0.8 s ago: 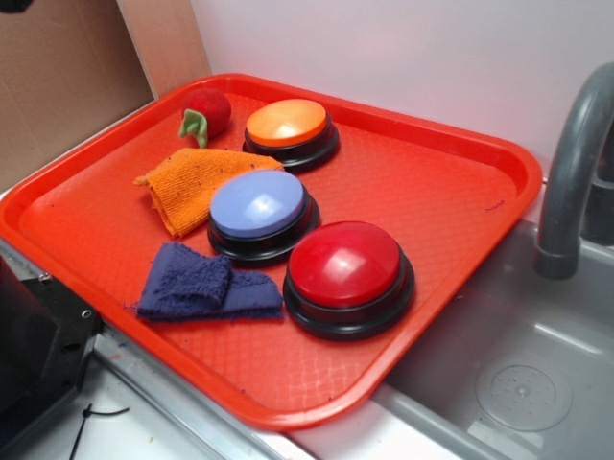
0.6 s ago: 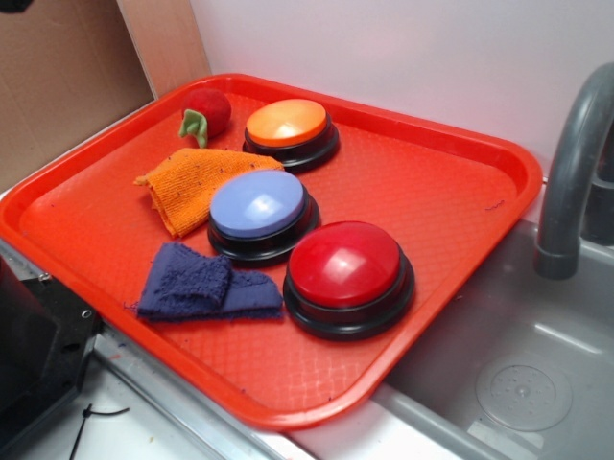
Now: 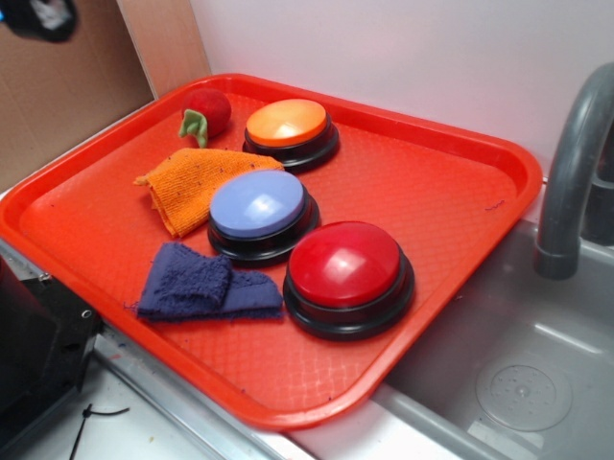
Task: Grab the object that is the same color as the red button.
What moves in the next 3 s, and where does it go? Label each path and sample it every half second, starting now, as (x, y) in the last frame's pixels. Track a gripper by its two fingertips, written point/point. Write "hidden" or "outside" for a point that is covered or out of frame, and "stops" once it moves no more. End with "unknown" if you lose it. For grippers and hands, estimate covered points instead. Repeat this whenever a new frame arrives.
red plush fruit with green leaves: (205, 115) (205, 115) (205, 115) (205, 115) (202, 113) (199, 112) (177, 63)
robot's right gripper: (3, 21)/(64, 29) (91, 57)/(167, 55) (126, 74)/(196, 63) (142, 91)/(205, 77) (175, 121)/(232, 101) (181, 122)/(219, 109) (164, 69)/(204, 63)

